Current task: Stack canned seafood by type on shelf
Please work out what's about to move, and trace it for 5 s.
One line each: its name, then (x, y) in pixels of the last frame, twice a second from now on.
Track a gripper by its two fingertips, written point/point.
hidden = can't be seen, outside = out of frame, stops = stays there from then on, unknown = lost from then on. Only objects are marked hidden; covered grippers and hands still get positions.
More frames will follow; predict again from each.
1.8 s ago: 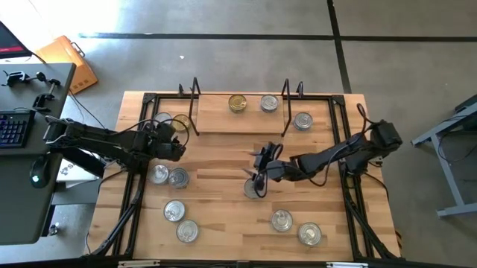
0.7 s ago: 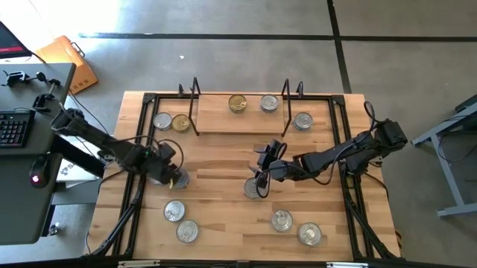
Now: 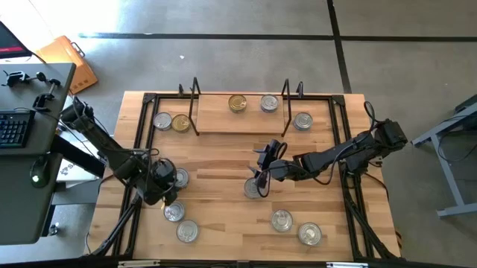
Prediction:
silver can: (187, 232) (187, 232) (187, 232) (187, 232) (187, 232) (187, 232) (187, 232) (187, 232) hidden hidden (194, 189)
robot's left gripper: (179, 180)/(182, 188) (205, 190)/(205, 200) (189, 210)/(189, 215) (200, 198)/(201, 202) (208, 201)/(208, 206) (206, 200)/(206, 205) (206, 198)/(206, 202) (180, 220)/(180, 221) (192, 226)/(192, 226) (201, 188)/(201, 188) (196, 195)/(196, 197)
robot's right gripper: (247, 165)/(253, 151) (245, 164)/(251, 150) (245, 166)/(250, 152) (245, 167)/(251, 153) (246, 168)/(251, 154) (269, 181)/(272, 166) (277, 176)/(282, 162) (272, 168)/(278, 154) stops

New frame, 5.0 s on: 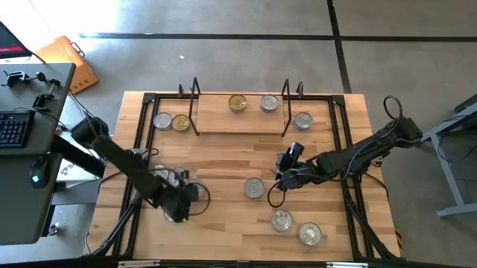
silver can: (194, 189) (195, 187) (197, 180) (209, 162) (220, 129) hidden hidden hidden hidden hidden hidden
robot's left gripper: (196, 195)/(196, 197) (196, 191)/(195, 198) (197, 189)/(197, 190) (210, 173)/(210, 173) (223, 135)/(223, 135) (216, 119)/(216, 120) (228, 117)/(228, 122) (226, 113)/(226, 115) (221, 124)/(221, 124) (216, 113)/(216, 113) (213, 109)/(213, 109)

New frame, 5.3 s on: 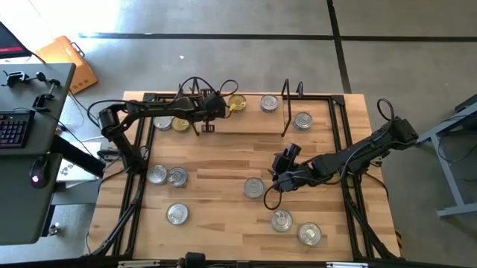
robot's left gripper: (212, 107)/(212, 110) (239, 106)/(239, 109) (240, 103)/(240, 103) (244, 103)/(245, 103) (243, 113)/(243, 114) (235, 108)/(235, 108) (237, 116)/(237, 116) (239, 140)/(239, 140) (230, 157)/(230, 157) (231, 154)/(231, 154) (231, 153)/(231, 153)
robot's right gripper: (269, 169)/(274, 155) (267, 169)/(273, 155) (267, 169)/(272, 155) (267, 169)/(272, 155) (266, 169)/(272, 155) (266, 169)/(272, 155) (266, 164)/(274, 151) (259, 160)/(267, 147) (254, 160)/(261, 147) (249, 131)/(257, 118) (263, 102)/(266, 98)

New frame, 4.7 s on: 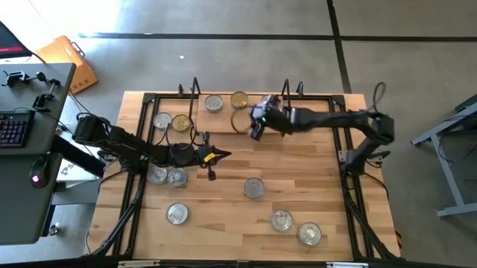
robot's left gripper: (231, 153)/(231, 153) (231, 153)/(231, 153) (231, 154)/(231, 154) (231, 154)/(231, 154) (231, 154)/(231, 155) (231, 155)/(231, 155) (228, 153)/(228, 153) (223, 150)/(223, 150) (220, 148)/(220, 148) (205, 156)/(205, 156) (195, 145)/(198, 149)
robot's right gripper: (251, 118)/(257, 108) (267, 102)/(268, 101) (264, 107)/(264, 107) (266, 100)/(266, 100) (266, 106)/(266, 106) (273, 103)/(273, 103) (247, 100)/(247, 100) (251, 105)/(251, 105) (246, 100)/(246, 100) (258, 145)/(258, 145) (288, 161)/(289, 159)

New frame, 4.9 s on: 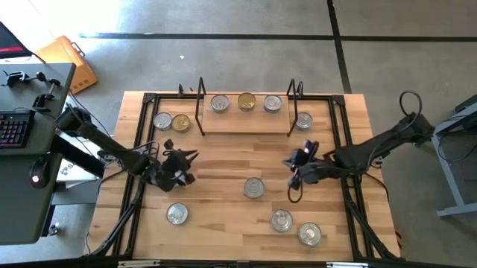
robot's left gripper: (197, 150)/(199, 152) (187, 131)/(194, 136) (193, 123)/(200, 128) (194, 118)/(200, 123) (191, 117)/(198, 122) (185, 118)/(193, 123) (191, 128)/(197, 136) (205, 162)/(206, 170) (220, 177)/(220, 183) (224, 174)/(224, 180) (211, 166)/(211, 171)
robot's right gripper: (283, 162)/(283, 161) (294, 145)/(302, 137) (289, 131)/(297, 124) (284, 128)/(292, 121) (287, 123)/(295, 116) (291, 118)/(300, 112) (284, 133)/(290, 125) (263, 175)/(264, 163) (258, 171)/(260, 161) (250, 179)/(250, 167) (249, 175)/(249, 163)

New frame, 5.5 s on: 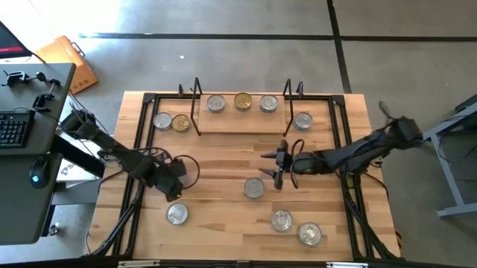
silver can: (177, 177) (178, 177) hidden (198, 177) (198, 178) (198, 179) hidden (199, 178) (210, 178) (222, 177) (230, 176)
robot's left gripper: (177, 174)/(179, 179) (181, 182)/(182, 185) (208, 184)/(208, 186) (195, 166)/(196, 167) (215, 168)/(215, 168) (208, 164)/(208, 164) (217, 185)/(217, 185) (184, 177)/(184, 177) (214, 194)/(214, 194) (201, 185)/(201, 186) (222, 187)/(222, 187)
robot's right gripper: (259, 169)/(261, 158) (264, 165)/(268, 154) (263, 163)/(267, 153) (263, 162)/(267, 152) stops

